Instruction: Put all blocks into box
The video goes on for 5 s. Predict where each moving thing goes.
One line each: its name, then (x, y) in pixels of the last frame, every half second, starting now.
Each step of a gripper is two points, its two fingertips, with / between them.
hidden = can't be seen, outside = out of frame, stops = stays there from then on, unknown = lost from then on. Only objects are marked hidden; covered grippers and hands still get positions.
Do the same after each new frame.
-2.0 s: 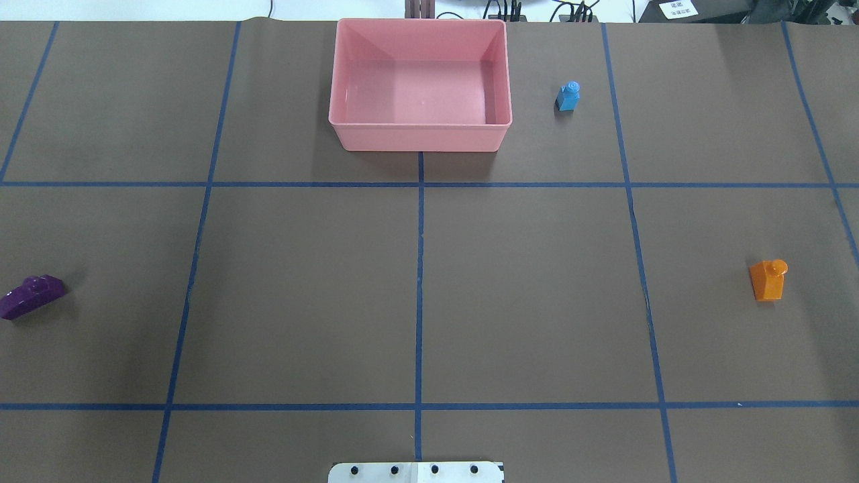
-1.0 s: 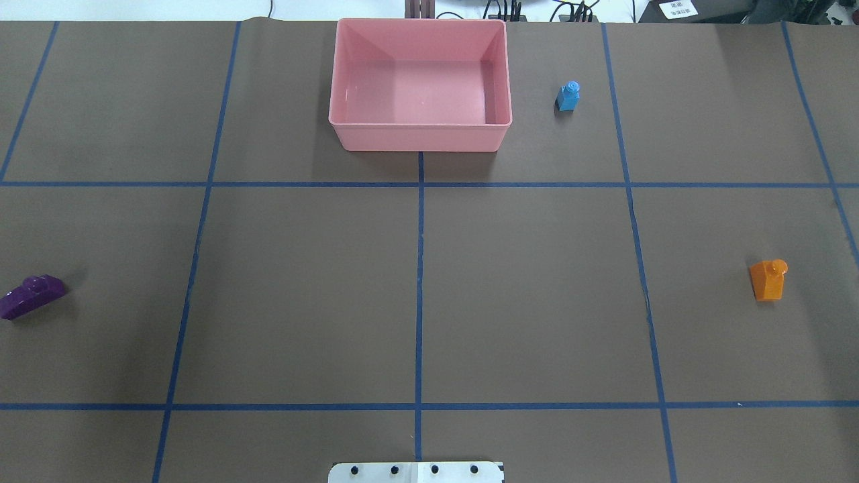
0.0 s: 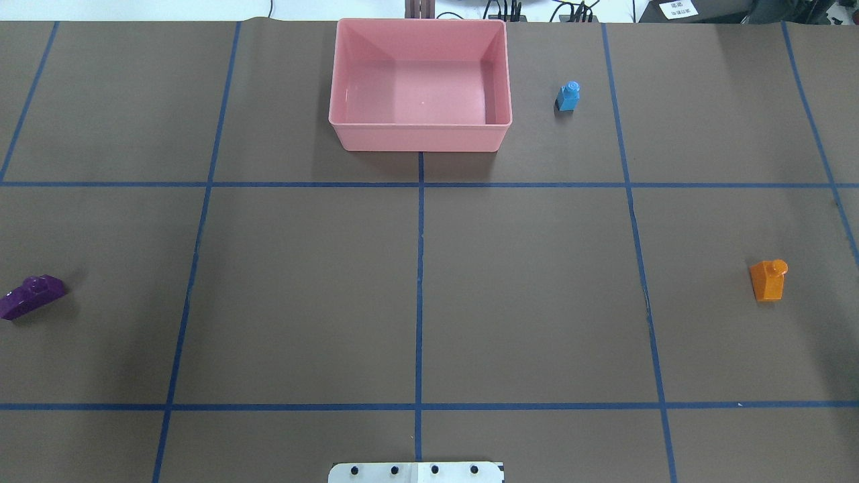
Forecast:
orange block: (768, 280) (768, 280) (768, 280) (763, 282) (756, 281) (663, 184) (566, 100) (489, 67) (450, 62) (437, 91) (431, 118)
purple block: (32, 297) (32, 297) (32, 297) (32, 297) (32, 297) (32, 297) (32, 297) (32, 297) (73, 275) (166, 212) (274, 149)
left gripper: outside outside outside outside outside (30, 305)/(16, 286) (35, 307)/(22, 286) (40, 304)/(29, 285) (85, 275)/(73, 261) (183, 203)/(166, 193) (295, 124)/(268, 117)
right gripper: outside (780, 251)/(831, 248) (751, 264)/(802, 262) (745, 268)/(778, 263) (740, 266)/(767, 261) (649, 167)/(679, 161) (555, 84)/(580, 76) (482, 50)/(505, 43) (445, 45)/(465, 42) (440, 36)/(474, 35) (509, 58)/(553, 59)

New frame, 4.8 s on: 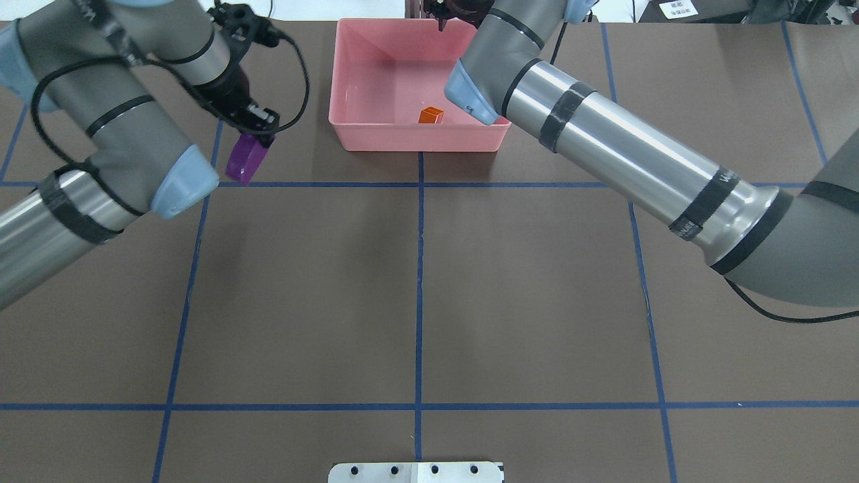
purple block: (247, 157) (305, 140) (362, 123) (404, 110) stops
left gripper: (268, 141)/(247, 133) (325, 105)/(291, 100) (382, 69)/(335, 68) (422, 43)/(365, 44) (406, 54)/(345, 55) (342, 125)/(293, 117) (299, 197)/(278, 174) (248, 261)/(231, 241) (198, 326)/(184, 307) outside outside
right gripper: (440, 28)/(489, 30) (585, 92)/(625, 93) (730, 155)/(761, 156) (835, 201)/(858, 201) outside outside outside outside outside outside outside

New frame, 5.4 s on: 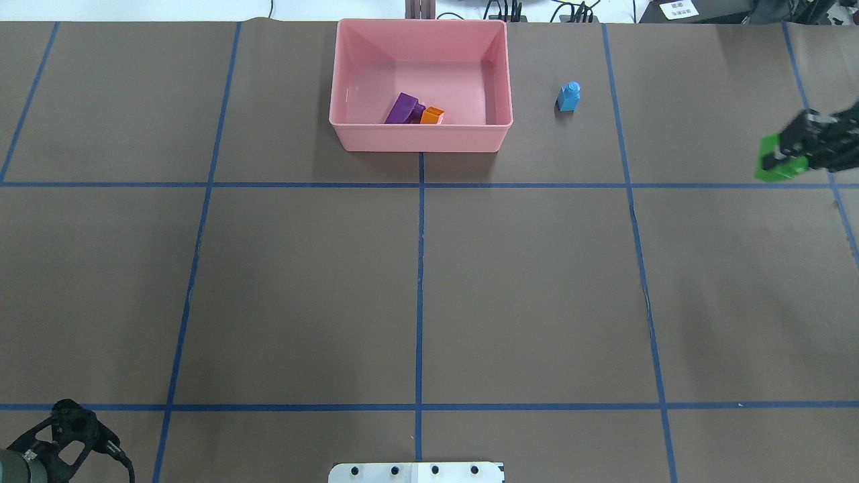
green block: (780, 158) (606, 98) (479, 59) (448, 62) (450, 70) (453, 77) stops
long blue block: hidden hidden hidden hidden hidden hidden hidden hidden (161, 467) (237, 350) (295, 239)
left gripper: outside outside outside outside outside outside outside outside (174, 463)/(153, 452) (254, 327)/(234, 318) (312, 209)/(291, 203)
right gripper: (765, 162)/(797, 161) (592, 98)/(622, 99) (466, 58)/(495, 61) (443, 54)/(473, 59) (471, 40)/(509, 45) (499, 26)/(545, 31) (513, 24)/(564, 29) (516, 30)/(570, 37) (547, 42)/(602, 49) (555, 65)/(605, 72) (557, 78)/(598, 85)

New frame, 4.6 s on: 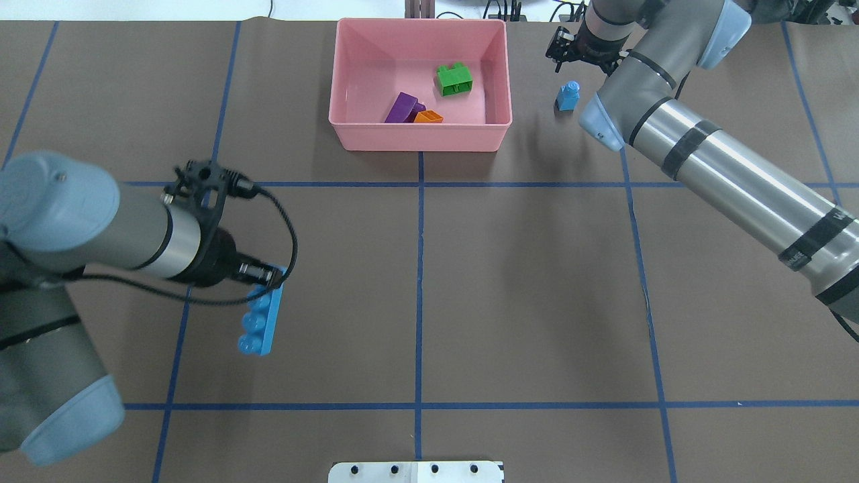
long blue block: (260, 314) (307, 213) (354, 112) (384, 53) (376, 79) stops
small blue block: (568, 97) (569, 97) (570, 97) (570, 80) (544, 32) (495, 21) (475, 72) (471, 111) stops
left gripper: (279, 284)/(259, 276) (324, 182)/(302, 177) (368, 80)/(346, 78) (405, 9)/(372, 9) (413, 13)/(362, 13) outside (173, 29)/(122, 21) (81, 46)/(30, 32) outside outside outside
right gripper: (556, 71)/(604, 79) (557, 81)/(596, 88) (559, 91)/(588, 96) (559, 81)/(583, 85) (532, 34)/(557, 37) (483, 22)/(508, 25) (482, 41)/(523, 52) (581, 76)/(628, 90) (758, 131)/(789, 139) outside outside

